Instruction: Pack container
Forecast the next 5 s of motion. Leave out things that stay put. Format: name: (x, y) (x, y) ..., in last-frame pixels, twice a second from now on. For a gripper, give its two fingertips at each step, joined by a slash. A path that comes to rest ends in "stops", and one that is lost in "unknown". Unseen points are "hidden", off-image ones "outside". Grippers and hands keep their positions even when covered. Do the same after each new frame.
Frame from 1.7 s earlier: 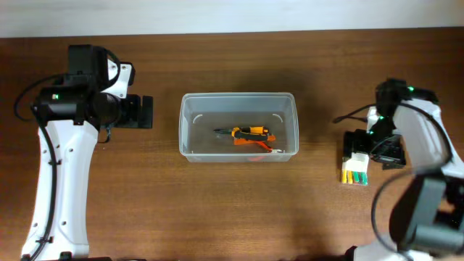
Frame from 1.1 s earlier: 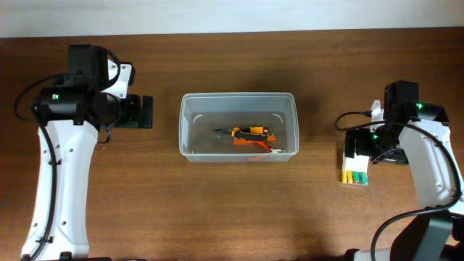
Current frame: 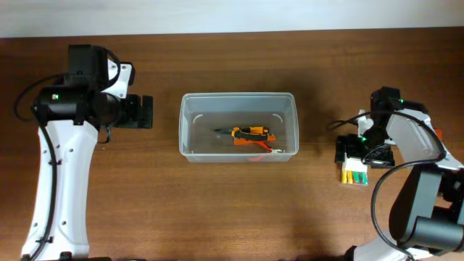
clear pack of coloured markers: (355, 164) (356, 164) (357, 164) (357, 164) (357, 164) (357, 164) (357, 164) (357, 164) (359, 160) (360, 156) (372, 138)
robot's right gripper: (337, 161)/(369, 166) (337, 162)/(370, 166) (342, 165)/(374, 171) (344, 165)/(376, 171) (339, 164)/(371, 167) (340, 164)/(372, 167) (339, 165)/(371, 168) (340, 165)/(370, 168) (343, 165)/(367, 167) (348, 158)/(369, 159) (353, 152)/(374, 153)

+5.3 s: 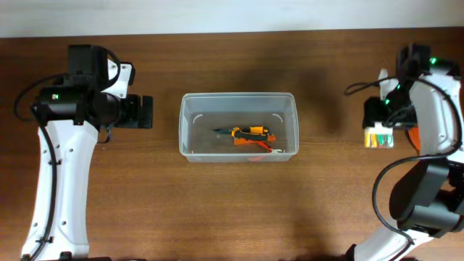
clear pack of coloured markers: (378, 127) (336, 103) (277, 115) (268, 120) (262, 122) (259, 122) stops
robot's right gripper: (364, 126)/(386, 127) (321, 104)/(343, 96) (267, 119)/(284, 100) (256, 127)/(271, 110) (250, 131)/(264, 115) (247, 137)/(267, 115) (282, 85)/(317, 71) (392, 100)/(436, 103) (422, 132)/outside (435, 155)/outside (426, 157)/(461, 163)

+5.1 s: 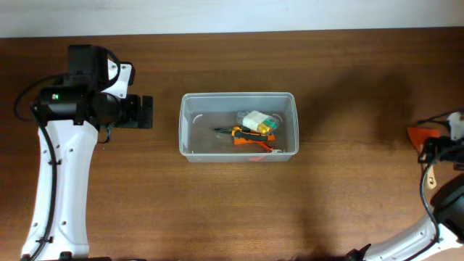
robot's right gripper: (421, 160)/(454, 166) (408, 163)/(440, 166) (410, 163)/(443, 165) (411, 161)/(443, 163) (409, 160)/(441, 163) (413, 163)/(445, 167) (412, 164)/(444, 168) stops

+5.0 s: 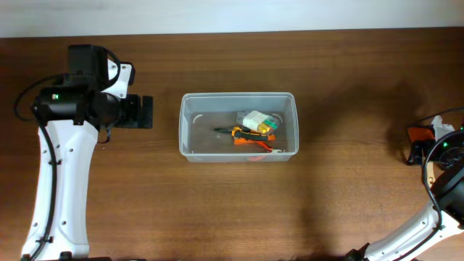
orange scraper with wooden handle: (426, 154) (426, 154) (426, 154) (426, 153) (422, 140) (415, 117) (408, 94) (367, 77) (297, 67) (261, 86) (245, 105)
robot's right gripper: (409, 163)/(441, 167) (413, 163)/(438, 166) (416, 166)/(433, 168) (418, 166)/(432, 168) (421, 167)/(429, 168) (420, 167)/(425, 168) (419, 127)/(424, 127) (374, 72)/(378, 70) (306, 78)/(309, 74) (270, 96)/(273, 91) (256, 113)/(258, 108)

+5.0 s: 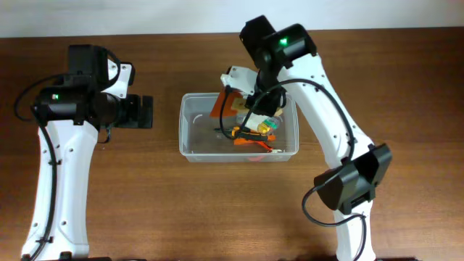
orange scraper with wooden handle: (244, 107) (240, 121) (234, 127) (230, 128) stops
robot's right gripper: (256, 114)/(258, 109) (254, 127)/(255, 122) (249, 126)/(250, 118) (243, 126)/(252, 102) (298, 56)/(338, 35) (364, 94)/(419, 85) (366, 132)/(419, 132) (361, 180)/(413, 171) (360, 180)/(412, 170) (361, 176)/(413, 170) (347, 153)/(394, 148)

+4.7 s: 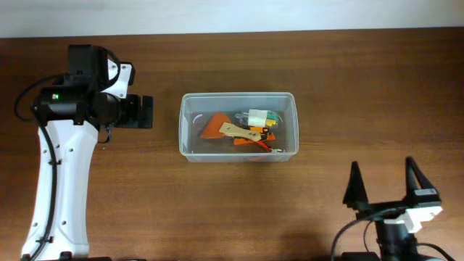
robot's left gripper: (110, 111)/(150, 112) (110, 111)/(150, 112) (110, 111)/(150, 112) (110, 111)/(150, 112) (110, 111)/(150, 112) (110, 111)/(150, 112) (110, 111)/(150, 112) (110, 111)/(150, 112) (110, 111)/(150, 112) (110, 111)/(150, 112) (140, 64)/(180, 71)
robot's right gripper: (356, 162)/(406, 157) (344, 153)/(390, 148) (343, 152)/(389, 147) (347, 151)/(394, 146) (340, 152)/(386, 146) (335, 152)/(378, 147) (324, 160)/(362, 156) stops

